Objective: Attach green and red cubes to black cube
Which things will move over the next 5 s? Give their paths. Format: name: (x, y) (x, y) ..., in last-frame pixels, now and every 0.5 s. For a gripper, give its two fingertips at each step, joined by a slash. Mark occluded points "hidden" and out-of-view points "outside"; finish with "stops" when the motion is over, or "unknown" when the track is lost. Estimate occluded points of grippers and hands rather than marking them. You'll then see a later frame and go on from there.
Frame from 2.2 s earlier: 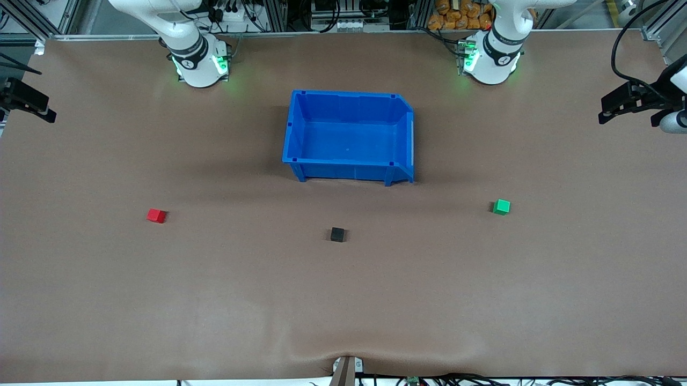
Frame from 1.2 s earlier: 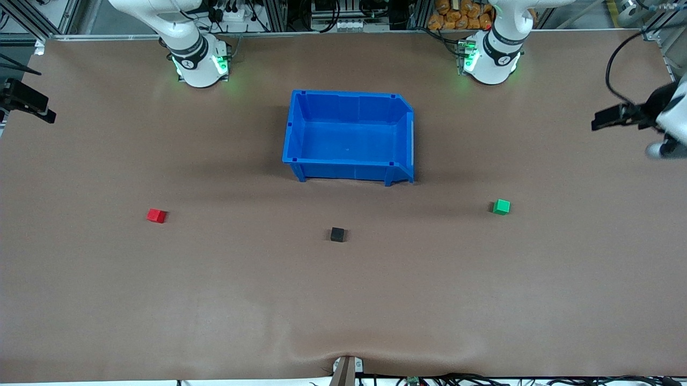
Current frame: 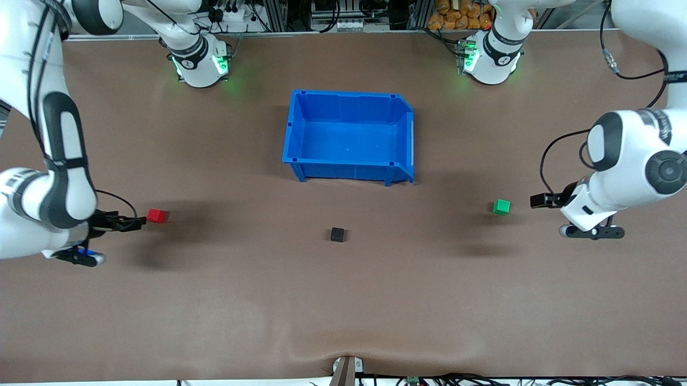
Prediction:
red cube: (157, 217) (157, 217) (159, 217) (193, 224) (265, 239) (310, 233) (322, 232) stops
green cube: (501, 207) (501, 207) hidden hidden hidden hidden (479, 215) (447, 220) (416, 224) (385, 228) (363, 227)
robot's left gripper: (537, 207)/(571, 206) (501, 213)/(531, 214) (486, 210)/(514, 213) (488, 210)/(516, 214) (493, 213)/(509, 214) (494, 216)/(506, 215) (482, 223)/(493, 218) (460, 226)/(467, 216) (422, 234)/(425, 222) (390, 234)/(390, 221) (369, 233)/(369, 221)
robot's right gripper: (122, 217)/(148, 222) (143, 222)/(166, 227) (155, 220)/(166, 222) (195, 221)/(201, 231) (269, 236)/(270, 248) (314, 227)/(314, 239) (325, 227)/(325, 238) (322, 223)/(322, 249) (268, 235)/(273, 264) (148, 222)/(169, 246) (33, 171)/(71, 179)

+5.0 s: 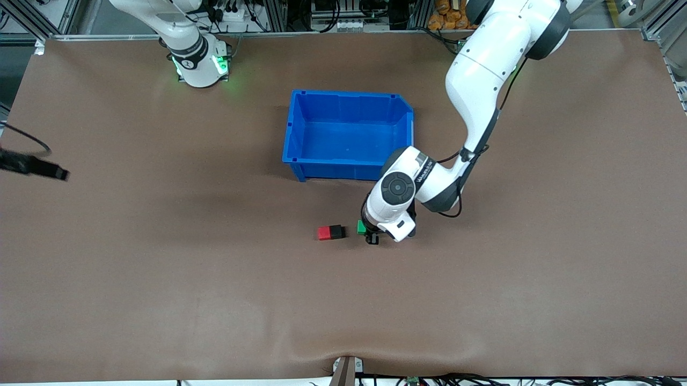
green cube: (363, 227) (356, 228) (351, 229) stops
robot's left gripper: (369, 233)/(369, 221) (361, 231)/(361, 220) (357, 234)/(357, 223) (355, 238)/(355, 222) (358, 250)/(360, 223) (390, 259)/(396, 230) (454, 246)/(468, 218) (499, 226)/(522, 203) (540, 203)/(573, 193) (565, 189)/(605, 186) (587, 161)/(633, 159)
robot's right gripper: (33, 171)/(71, 179) (24, 119)/(67, 118) (7, 116)/(52, 117) (7, 122)/(53, 123) stops

